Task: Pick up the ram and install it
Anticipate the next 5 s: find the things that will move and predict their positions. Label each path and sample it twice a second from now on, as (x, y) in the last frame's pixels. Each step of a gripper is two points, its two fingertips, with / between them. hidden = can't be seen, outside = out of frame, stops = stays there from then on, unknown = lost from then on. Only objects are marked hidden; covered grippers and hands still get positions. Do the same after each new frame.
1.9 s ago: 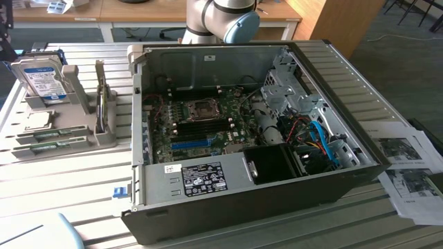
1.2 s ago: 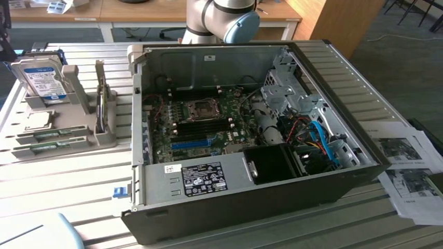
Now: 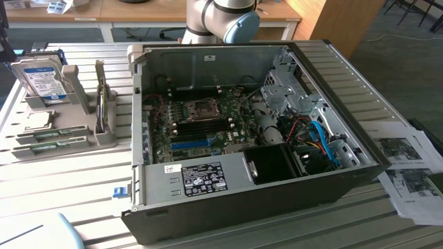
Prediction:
black robot gripper: (8, 62)/(11, 59) (8, 62)/(11, 59) (8, 62)/(11, 59) (8, 62)/(11, 59) (9, 64)/(11, 61) (10, 66)/(12, 63) (12, 69)/(15, 67) (15, 73)/(17, 70) (17, 76)/(19, 73) stops

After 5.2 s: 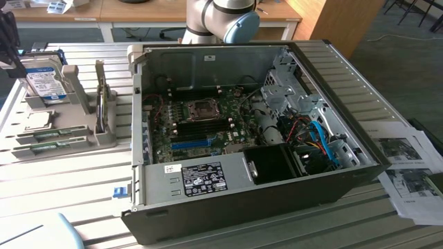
black robot gripper: (18, 78)/(19, 75) (19, 80)/(20, 77) (20, 82)/(22, 79) (21, 84)/(23, 81) (22, 84)/(23, 82) (22, 85)/(24, 82) (23, 86)/(24, 83) (23, 87)/(24, 84) (24, 89)/(25, 85) (24, 91)/(25, 87) (25, 93)/(27, 90)

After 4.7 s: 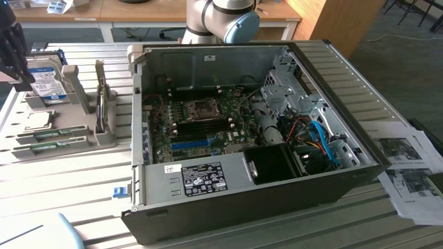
black robot gripper: (24, 91)/(26, 88) (26, 94)/(27, 91) (28, 97)/(29, 93) (29, 99)/(31, 95) (31, 101)/(32, 97) (32, 103)/(34, 99) (34, 104)/(35, 101) (35, 106)/(36, 102) (36, 107)/(37, 104) (37, 109)/(38, 106) (38, 111)/(39, 107)

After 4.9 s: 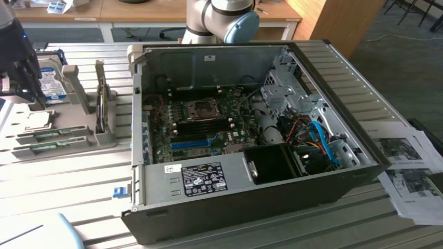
black robot gripper: (37, 111)/(39, 107) (38, 112)/(40, 109) (39, 113)/(41, 110) (40, 115)/(41, 111) (41, 116)/(42, 113) (42, 118)/(43, 115) (43, 120)/(45, 116) (44, 121)/(46, 118) (45, 122)/(47, 119) stops

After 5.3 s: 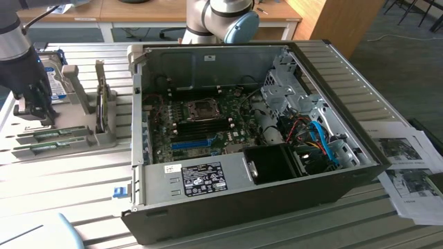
black robot gripper: (47, 125)/(49, 122) (47, 126)/(49, 123) (47, 127)/(49, 124) (47, 128)/(49, 126) (46, 130)/(49, 127) (46, 131)/(49, 128) (46, 132)/(49, 130) (46, 134)/(49, 132) (45, 136)/(49, 134) stops

